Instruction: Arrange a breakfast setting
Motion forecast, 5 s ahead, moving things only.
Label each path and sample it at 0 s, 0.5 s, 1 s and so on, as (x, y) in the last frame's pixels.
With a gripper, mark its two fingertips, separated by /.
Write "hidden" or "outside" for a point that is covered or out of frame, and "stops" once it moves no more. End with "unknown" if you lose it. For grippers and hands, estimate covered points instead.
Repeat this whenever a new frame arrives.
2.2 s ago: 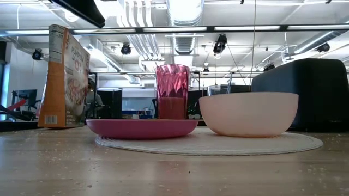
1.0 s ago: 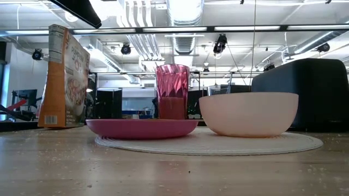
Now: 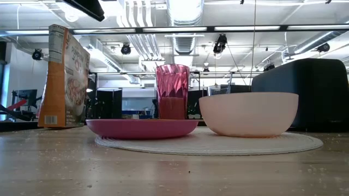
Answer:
robot's left gripper: (102, 20)/(101, 16) (108, 2)/outside outside outside outside outside outside outside outside outside outside

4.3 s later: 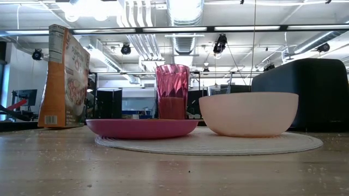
red apple: hidden hidden hidden hidden hidden (212, 6) (215, 25) (218, 56) (214, 79) (212, 96) (209, 105)
robot's left gripper: outside outside outside outside outside outside (206, 17)/(219, 7) (219, 49)/(234, 47) (216, 72)/(227, 75) (216, 91)/(225, 95) (213, 100)/(220, 106)

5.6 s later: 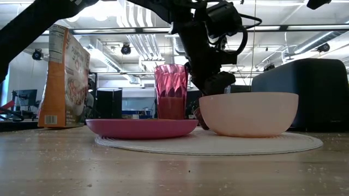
robot's left gripper: (213, 100)/(221, 107) (216, 99)/(224, 104) (220, 62)/(227, 65) (181, 38)/(186, 40) (122, 28)/(128, 25) (121, 27)/(125, 19) (121, 33)/(128, 25) (118, 29)/(129, 24) (111, 27)/(122, 24) (103, 27)/(113, 26) (102, 29)/(111, 28)
robot's right gripper: outside outside outside (262, 33)/(267, 39) (226, 57)/(231, 56) (195, 70)/(200, 74) (205, 63)/(211, 66) (220, 60)/(228, 62) (227, 68)/(237, 72) (227, 72)/(236, 75) (226, 76)/(236, 78)

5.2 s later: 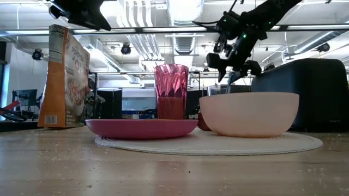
metal spoon: (227, 97) (227, 97) (227, 97) (225, 97) (223, 96) (221, 86) (219, 76) (216, 63) (203, 50) (185, 38) (174, 22)
robot's left gripper: (101, 29)/(110, 29) (100, 29)/(110, 29) (100, 29)/(110, 30) (100, 29)/(109, 30) (100, 31)/(110, 32) (100, 31)/(109, 32) (100, 31)/(109, 32) (103, 33)/(113, 34) (123, 35)/(130, 36) (157, 3)/outside (165, 6)/(170, 7)
robot's right gripper: (223, 79)/(232, 81) (227, 80)/(233, 81) (229, 79)/(233, 80) (228, 80)/(229, 80) (228, 80)/(228, 80) (228, 79)/(228, 79) (229, 61)/(229, 61) (227, 43)/(227, 43) (218, 24)/(218, 24) (203, 16)/(203, 16) outside

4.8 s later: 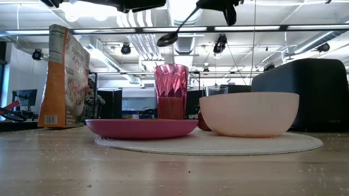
metal spoon: (177, 28) (178, 23) (189, 30) (173, 17) (170, 16) (171, 18) (170, 22) (168, 28) (165, 26) (164, 13) (173, 13)
robot's left gripper: (164, 3)/(164, 0) (170, 10)/(178, 13) (170, 12)/(179, 16) (172, 11)/(180, 12) (172, 15)/(177, 16) (179, 16)/(179, 16) (178, 18)/(178, 18) (168, 44)/(168, 44) (161, 35)/(161, 35) (160, 25)/(160, 25) (168, 14)/(168, 14)
robot's right gripper: (199, 2)/(199, 2) outside outside outside outside outside outside outside/(216, 1) outside/(223, 2) outside/(223, 9) outside/(217, 8)

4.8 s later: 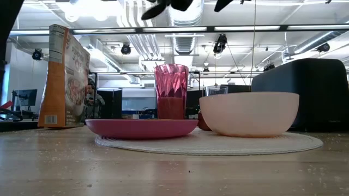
metal spoon: (164, 5) (187, 26) (204, 26) (210, 28) (212, 28) (213, 28) (214, 31) (215, 35) (215, 39) (225, 44) (234, 50)
robot's left gripper: outside (184, 35)/(184, 35) (209, 25)/(209, 25) (214, 32)/(214, 32) (215, 34)/(215, 34) (220, 28)/(220, 28) (220, 32)/(219, 33) (221, 31)/(217, 34) (217, 37)/(214, 40) (211, 44)/(209, 45) (196, 44)/(194, 45)
robot's right gripper: outside/(218, 8) outside/(215, 7) (208, 1)/(216, 12) (217, 7)/(226, 17) (230, 11)/(239, 19) (233, 14)/(235, 16) (235, 16)/(235, 16) (235, 19)/(235, 19) (236, 27)/(236, 27) (233, 32)/(233, 32) (243, 40)/(243, 40)

